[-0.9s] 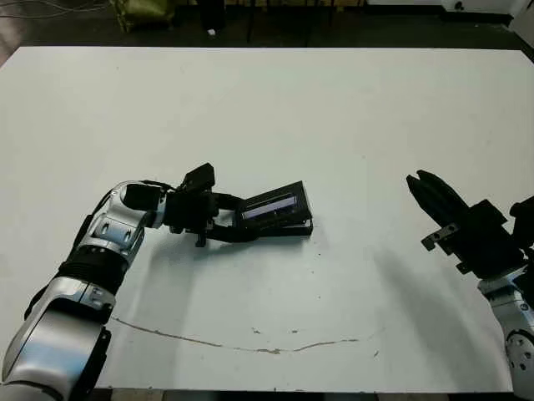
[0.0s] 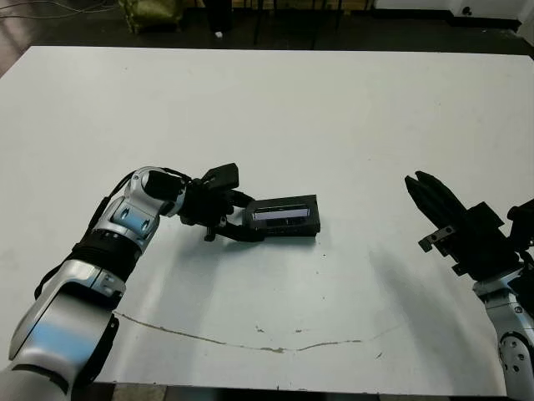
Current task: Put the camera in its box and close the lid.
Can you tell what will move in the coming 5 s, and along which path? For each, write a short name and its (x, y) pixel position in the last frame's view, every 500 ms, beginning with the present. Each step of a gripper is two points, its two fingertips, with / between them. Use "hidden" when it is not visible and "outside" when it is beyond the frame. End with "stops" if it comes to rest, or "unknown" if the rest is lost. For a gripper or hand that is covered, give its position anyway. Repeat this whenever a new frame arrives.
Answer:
left gripper: (261, 206)/(265, 238) (265, 206)/(268, 239) (268, 207)/(270, 239) (288, 199)/(289, 244) (286, 190)/(284, 247) (266, 189)/(265, 247) (242, 169)/(248, 225) (217, 123)/(261, 161) (275, 162)/(291, 170) (279, 183)/(287, 185) (279, 184)/(286, 187)

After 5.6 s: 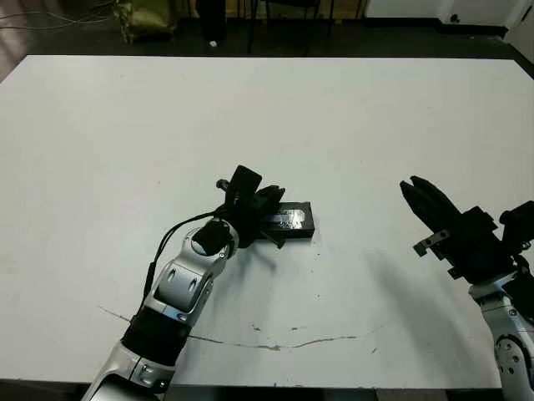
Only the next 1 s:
left gripper: (279, 185)/(285, 189) (215, 150)/(223, 153) (108, 109)/(118, 110)
right gripper: (400, 181)/(411, 176) (402, 178)/(413, 174) (419, 157)/(432, 153)

